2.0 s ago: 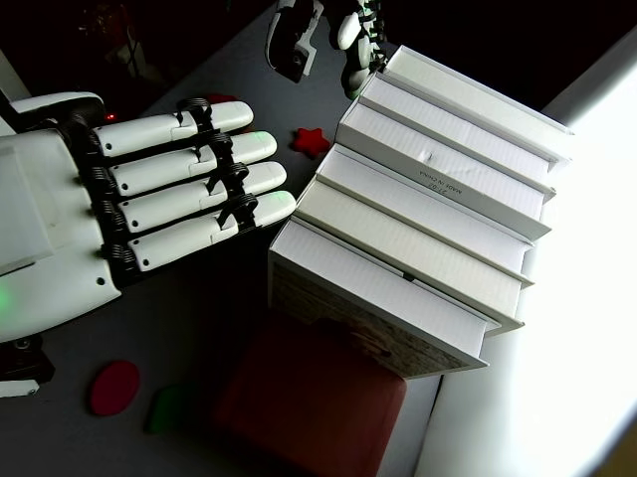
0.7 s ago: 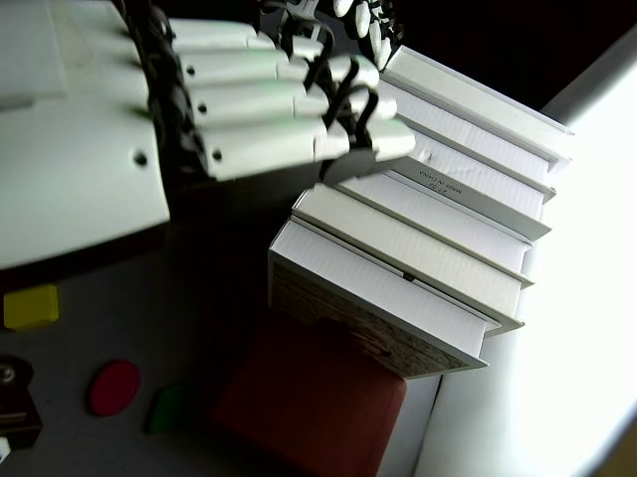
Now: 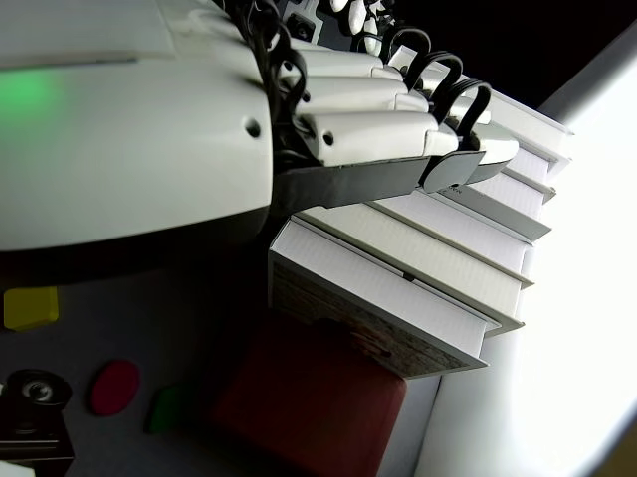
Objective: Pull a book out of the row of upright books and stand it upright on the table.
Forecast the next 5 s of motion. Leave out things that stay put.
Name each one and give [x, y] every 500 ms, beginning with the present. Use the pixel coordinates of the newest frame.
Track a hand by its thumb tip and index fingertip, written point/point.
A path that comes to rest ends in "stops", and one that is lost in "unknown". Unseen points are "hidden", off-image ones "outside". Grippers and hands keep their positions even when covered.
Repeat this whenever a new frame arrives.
white Fashion India book: [390, 243] [390, 243] [390, 243] [390, 243] [390, 243] [390, 243] [390, 243] [390, 243] [390, 243] [381, 237] [355, 211]
left robot hand: [204, 99]/[446, 80] [175, 99]/[366, 81] [153, 155]/[297, 132] [133, 141]/[264, 185] [158, 97]/[306, 138] [201, 120]/[360, 154] [245, 161]/[412, 191] [262, 205]/[427, 219] [284, 226]/[437, 224] [253, 205]/[410, 196] [191, 159]/[359, 146]
right robot hand: [335, 10]/[372, 54] [329, 12]/[366, 64] [331, 6]/[361, 62] [325, 6]/[357, 61] [323, 5]/[358, 58] [327, 7]/[360, 54] [332, 9]/[363, 50] [339, 15]/[358, 54] [335, 17]/[355, 54] [332, 22]/[354, 57] [331, 29]/[355, 62]

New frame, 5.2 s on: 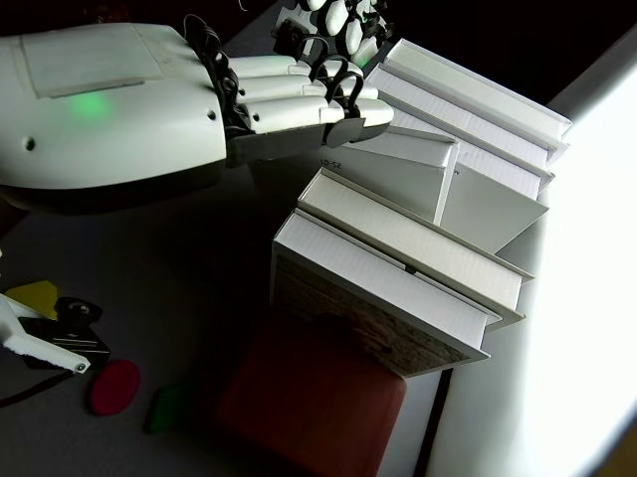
white Fashion India book: [343, 199] [323, 184] [313, 183] [309, 183] [309, 183] [309, 183] [311, 189] [313, 204] [296, 236] [286, 227] [241, 206]
book with cream pages: [383, 272] [383, 272] [382, 274] [381, 275] [381, 275] [381, 275] [380, 278] [376, 293] [363, 341] [362, 342] [356, 350]
book with brown picture cover: [367, 305] [367, 305] [366, 307] [365, 308] [365, 308] [365, 308] [364, 310] [358, 326] [338, 378] [337, 379] [331, 387]
left robot hand: [164, 139]/[336, 124] [136, 113]/[306, 107] [137, 99]/[297, 83] [129, 111]/[277, 74] [111, 144]/[252, 81] [93, 177]/[227, 87] [123, 184]/[245, 106] [152, 198]/[262, 130] [167, 204]/[256, 172] [155, 194]/[242, 161] [103, 165]/[185, 130]
right robot hand: [330, 33]/[355, 65] [336, 33]/[358, 66] [336, 38]/[358, 70] [333, 40]/[358, 72] [330, 40]/[358, 71] [327, 39]/[358, 71] [322, 39]/[352, 69] [316, 56]/[334, 63] [306, 56]/[333, 62] [307, 53]/[340, 58] [322, 36]/[351, 42]

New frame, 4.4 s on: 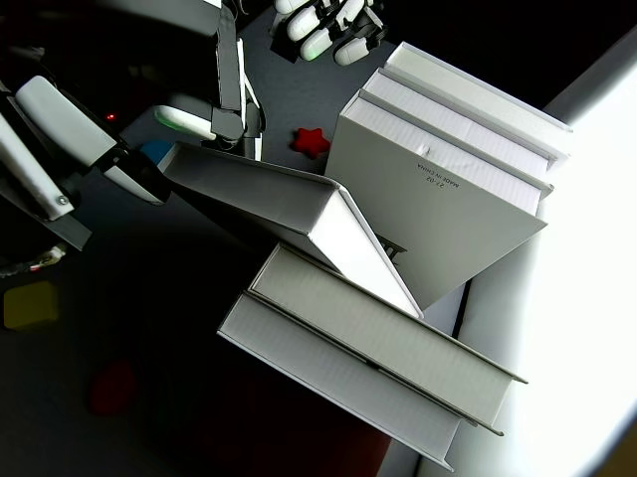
white Fashion India book: [295, 232] [250, 211] [209, 190] [183, 172] [158, 155] [147, 148] [171, 200] [191, 268] stops
book with cream pages: [363, 341] [357, 349] [352, 355] stops
book with brown picture cover: [338, 378] [332, 385] [327, 392] stops
left robot hand: [165, 200]/[253, 167] [113, 170]/[196, 136] [70, 144]/[148, 108] [63, 127]/[133, 91] [56, 110]/[118, 74] [57, 107]/[115, 70] [49, 127]/[162, 67] [27, 138]/[224, 40] [30, 129]/[229, 28] outside outside
right robot hand: [304, 57]/[337, 62] [319, 40]/[349, 45] [331, 26]/[358, 32] [328, 27]/[357, 33] [325, 28]/[355, 34] [331, 28]/[364, 35] [337, 22]/[372, 31] [327, 17]/[359, 26] [324, 18]/[355, 28] outside outside

